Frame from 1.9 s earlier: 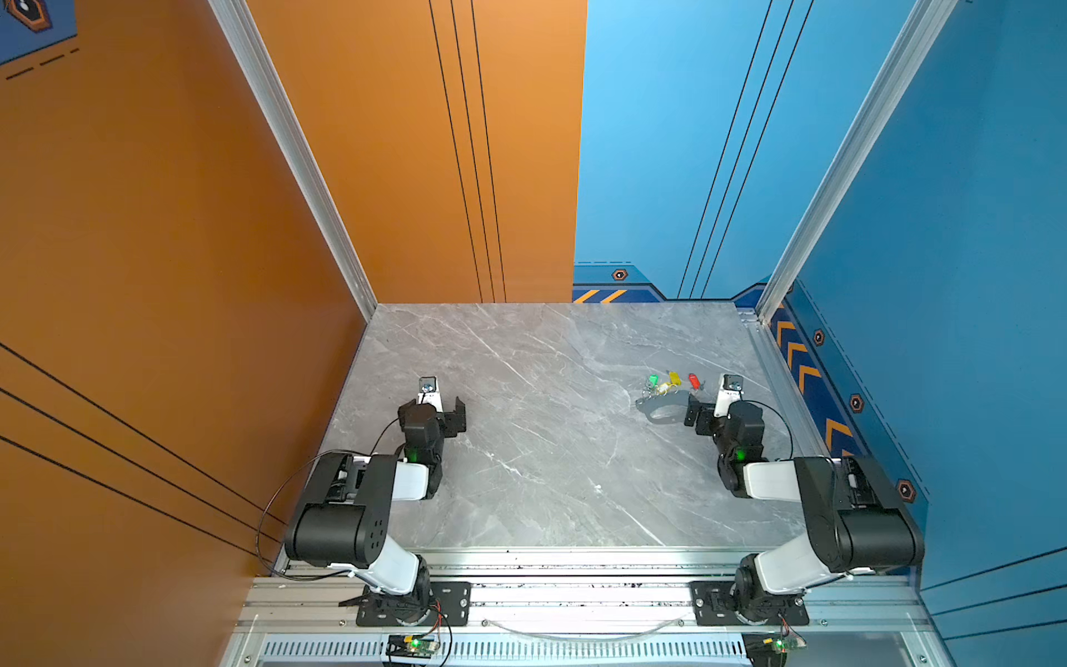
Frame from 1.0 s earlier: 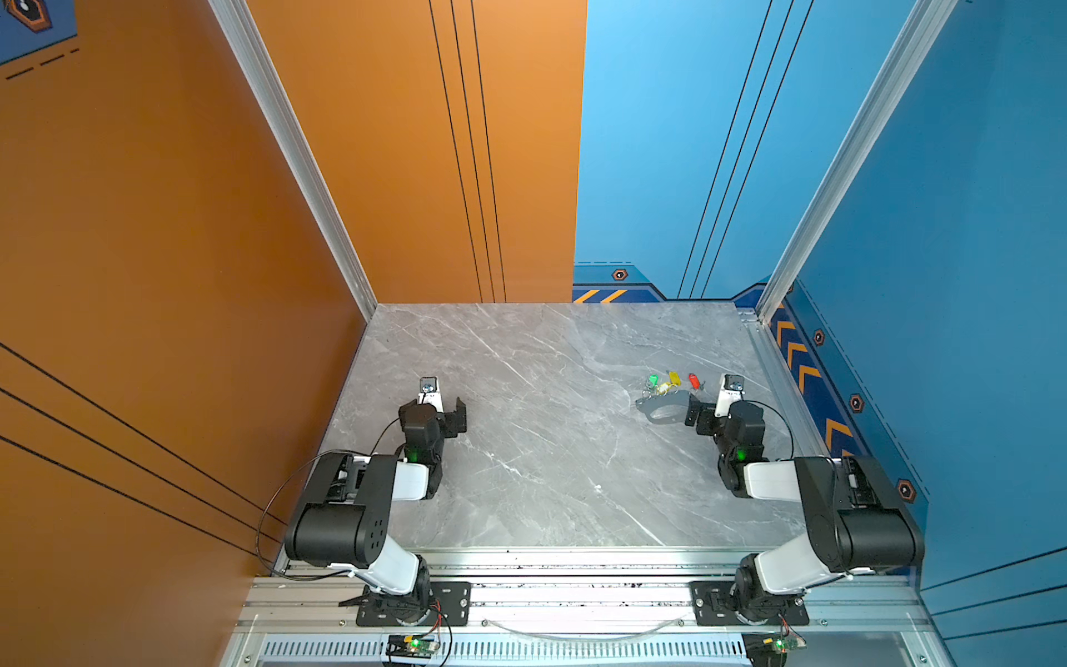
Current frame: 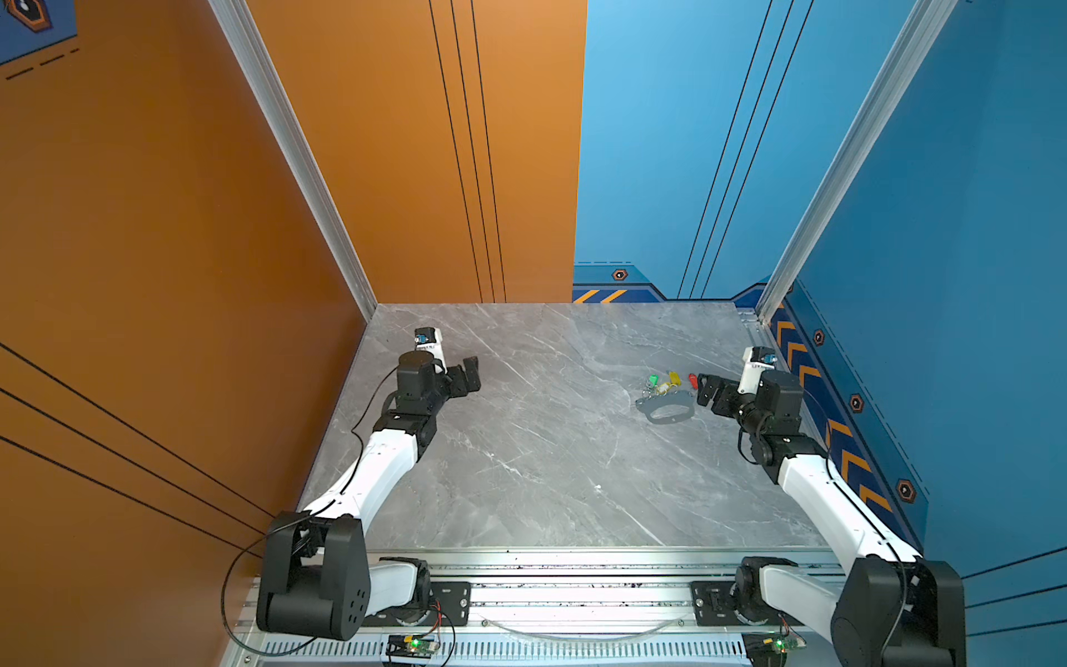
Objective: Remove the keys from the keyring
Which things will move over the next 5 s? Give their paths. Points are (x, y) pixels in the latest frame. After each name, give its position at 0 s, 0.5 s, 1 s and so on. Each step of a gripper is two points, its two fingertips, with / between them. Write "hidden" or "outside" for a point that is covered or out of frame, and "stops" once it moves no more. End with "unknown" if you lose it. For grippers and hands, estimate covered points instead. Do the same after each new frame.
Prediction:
metal keyring plate with colour-tagged keys: (669, 402) (669, 402) (669, 402) (669, 402) (662, 402) (639, 407) (622, 411) stops
robot's left gripper: (438, 365)/(477, 360) (514, 381)/(541, 376) (533, 374)/(557, 368) (533, 370)/(557, 364) (531, 376)/(555, 370) (531, 385)/(556, 380) (561, 396)/(584, 393) (584, 412)/(606, 410) (595, 420)/(616, 418) (602, 417)/(621, 415) (606, 413)/(621, 409)
robot's right gripper: (700, 377)/(738, 387) (686, 401)/(714, 416) (672, 387)/(696, 398) (674, 390)/(697, 400) (666, 388)/(688, 396) (631, 387)/(652, 389) (617, 394)/(637, 397) (632, 415)/(650, 423) (628, 414)/(644, 422) stops

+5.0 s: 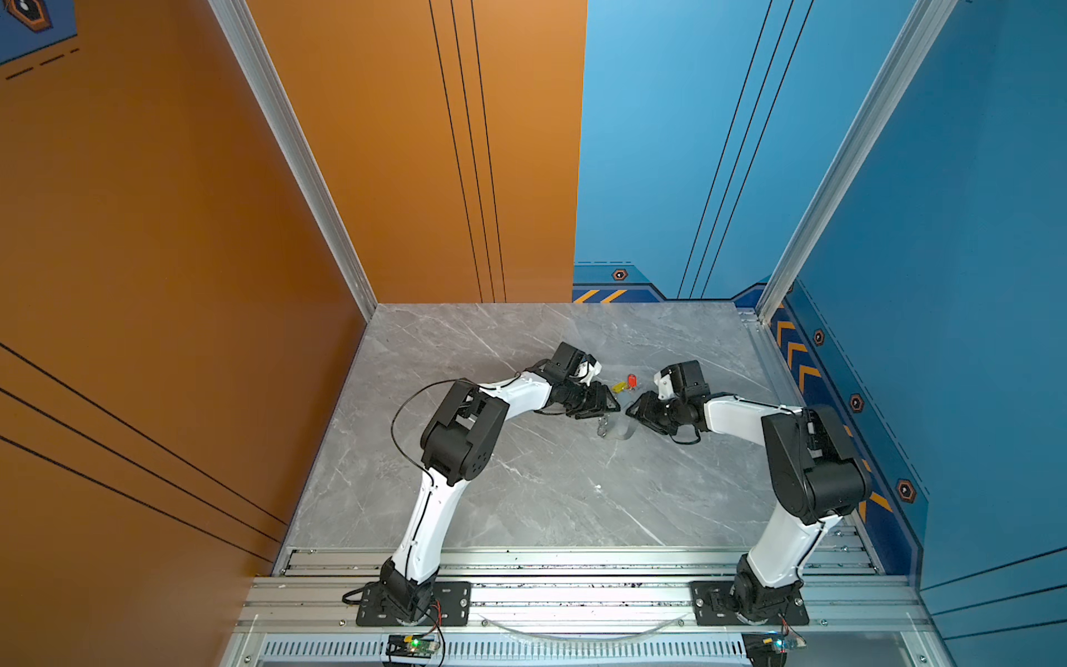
metal keyring plate with colour-tagged keys: (619, 412) (620, 407) (620, 407) (619, 376) (617, 318) (617, 307) (617, 295) (615, 297) (602, 303) (589, 308) (590, 303)
robot's left gripper: (606, 413)/(621, 409) (615, 408)/(625, 404) (614, 408)/(616, 408) (610, 371)/(611, 371) (607, 321)/(608, 319) (606, 310)/(606, 309) (587, 304)/(592, 291) (565, 321)/(578, 318) (577, 357)/(584, 363) (590, 352)/(595, 358) (592, 350)/(596, 355)
robot's right gripper: (626, 413)/(639, 421) (626, 414)/(637, 421) (630, 414)/(642, 422) (638, 382)/(651, 396) (616, 339)/(619, 350) (614, 324)/(614, 326) (617, 313)/(617, 313) (625, 312)/(626, 312) (609, 326)/(609, 326) (602, 328)/(602, 327) (600, 324)/(600, 324)

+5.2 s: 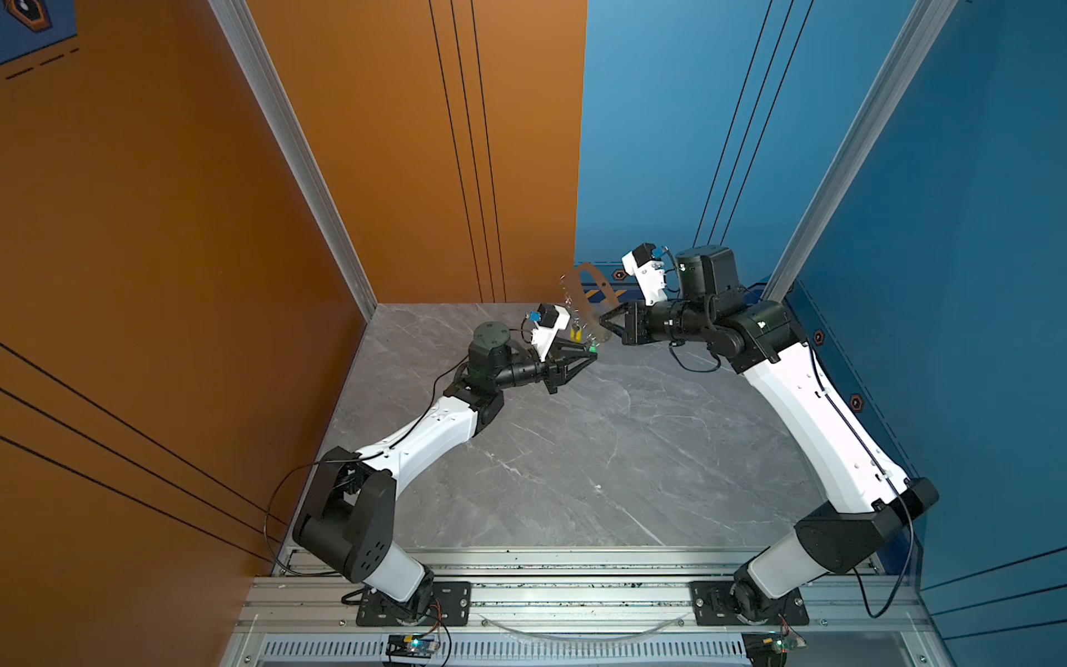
metal keyring plate with colour-tagged keys: (590, 302) (584, 321) (577, 340) (570, 359) (545, 392) (532, 382) (539, 380) (539, 396) (526, 381) (522, 385) (502, 420)
robot's left gripper: (592, 350)/(597, 356) (594, 344)/(595, 345) (588, 350)/(589, 351) (558, 361)/(558, 362) (536, 356)/(537, 357) (530, 358)/(531, 359) (525, 358)/(526, 359) (523, 359)/(524, 360) (521, 357)/(521, 359) (513, 364)/(514, 365) (504, 382)/(505, 383)
robot's right gripper: (601, 321)/(602, 321) (604, 319)/(605, 319) (612, 334)/(613, 334) (581, 354)/(587, 355) (582, 358)/(595, 357) (579, 343)/(592, 336) (536, 368)/(541, 360) (531, 366)/(534, 361) (542, 375)/(545, 370) (564, 374)/(572, 363) (537, 423)/(544, 412)

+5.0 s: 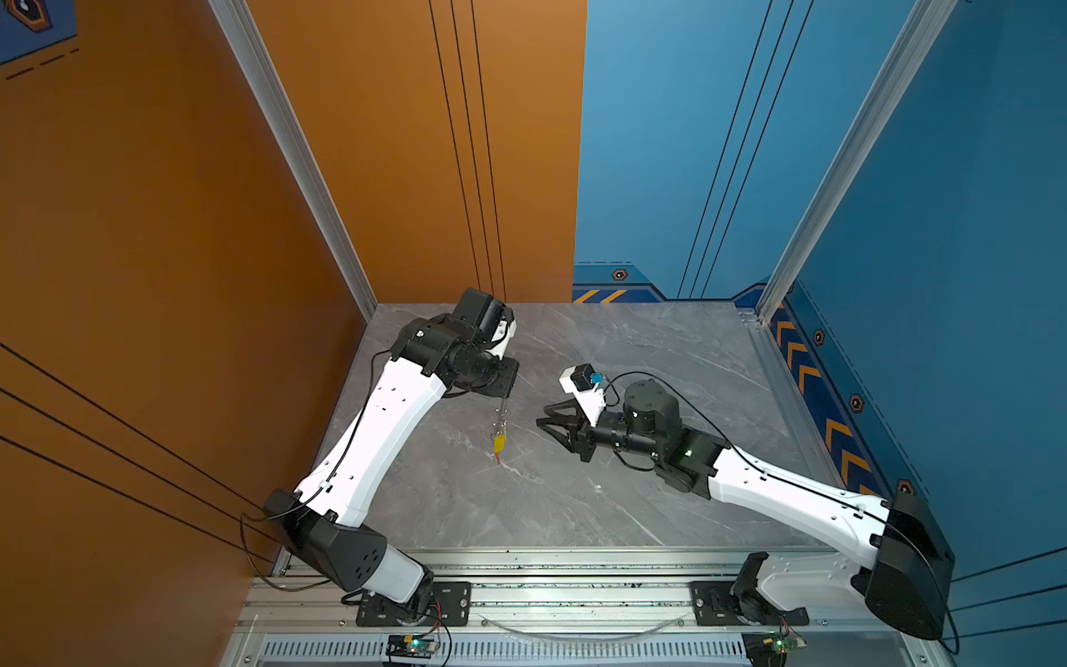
metal keyring plate with colour-tagged keys: (502, 420) (510, 427) (506, 403) (504, 401) (508, 410) (510, 410) (510, 403) (511, 409) (515, 404) (512, 400) (514, 394)
robot's right gripper: (537, 423)/(544, 412) (518, 419)/(524, 410) (509, 400)/(515, 393) (511, 400)/(517, 391) (511, 409)/(517, 400) (511, 393)/(516, 387) (510, 395)/(516, 386) (513, 403)/(518, 396) (511, 388)/(515, 381) (506, 385)/(508, 382) (506, 377)/(506, 377)

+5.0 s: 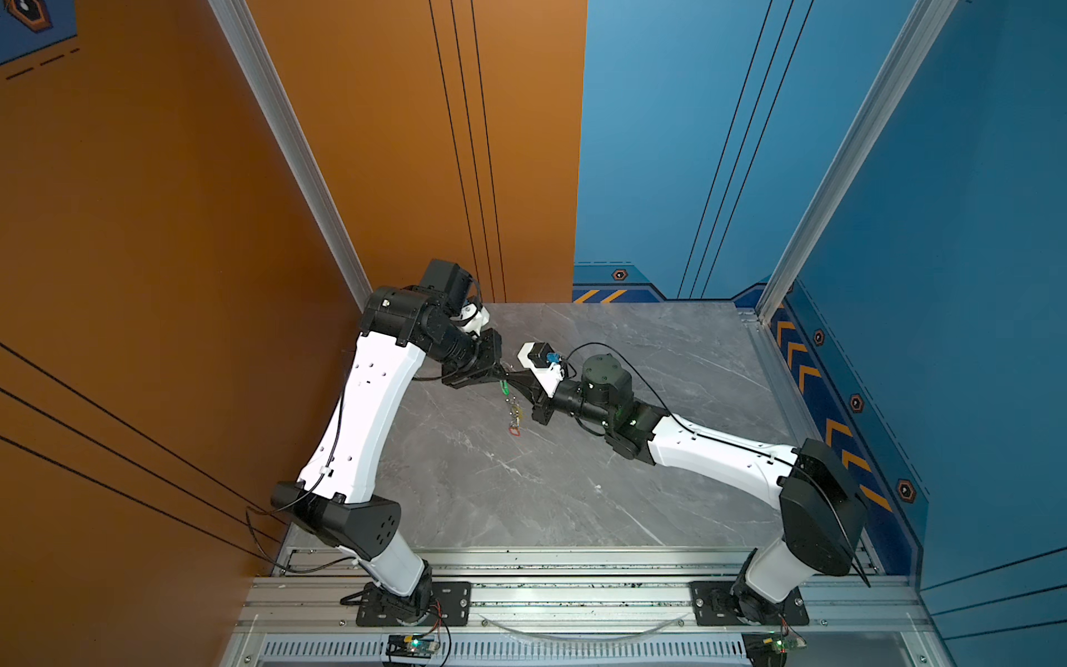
metal keyring plate with colour-tagged keys: (514, 394) (514, 395) (514, 399) (508, 403) (501, 406) (487, 409) (497, 402) (497, 403) (497, 402) (495, 394) (496, 392)
robot's left gripper: (503, 376)/(504, 376) (491, 375)/(493, 374) (493, 379)/(495, 378) (492, 379)/(493, 379) (486, 379)/(487, 379) (485, 380)/(486, 379) (489, 381)/(490, 381) (492, 381)/(493, 381) (484, 377)/(485, 377) stops

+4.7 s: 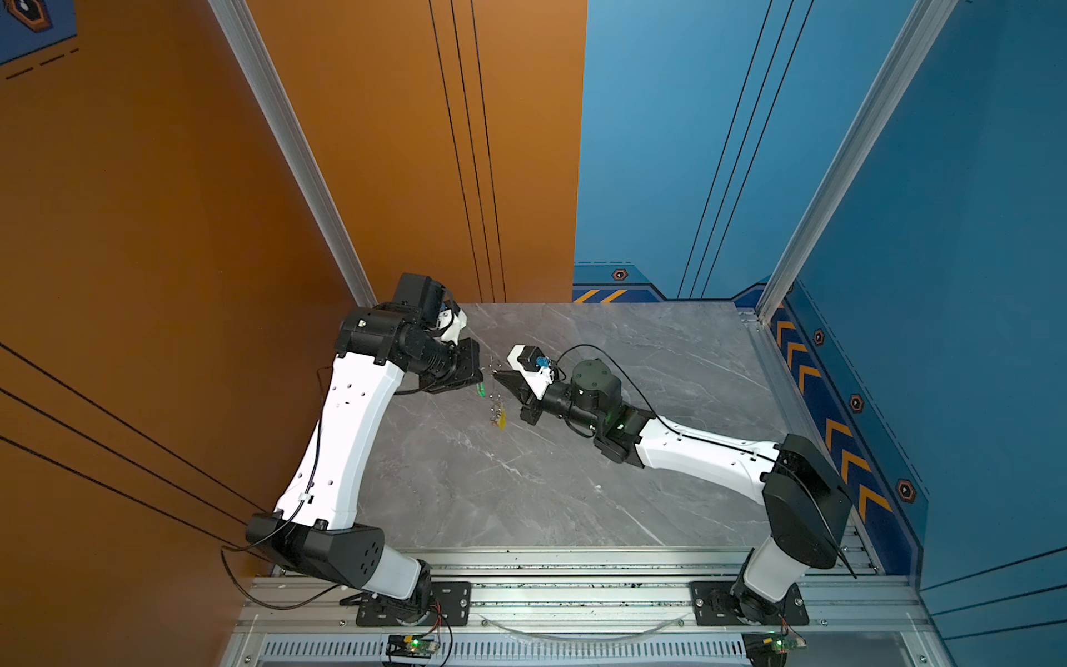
metal keyring plate with colour-tagged keys: (495, 392) (496, 392) (496, 389) (495, 387) (494, 387) (491, 387) (488, 389) (486, 396) (486, 406) (469, 418) (465, 425)
robot's left gripper: (478, 378)/(479, 378) (481, 374)/(482, 373) (486, 374)/(487, 374) (487, 376)/(488, 376) (494, 378)/(495, 378) (494, 382)/(495, 382) (483, 388)/(484, 388) (478, 395)/(479, 395) (471, 395)/(472, 396) (462, 399)/(463, 399) (459, 398)/(460, 399)
robot's right gripper: (496, 374)/(496, 374) (497, 367)/(498, 366) (497, 363)/(497, 363) (495, 366)/(495, 365) (492, 362)/(493, 361) (491, 364)/(492, 363) (487, 371)/(487, 370) (484, 376)/(484, 375) (481, 380)/(487, 374) (490, 383)/(501, 371) (510, 373)/(524, 358)

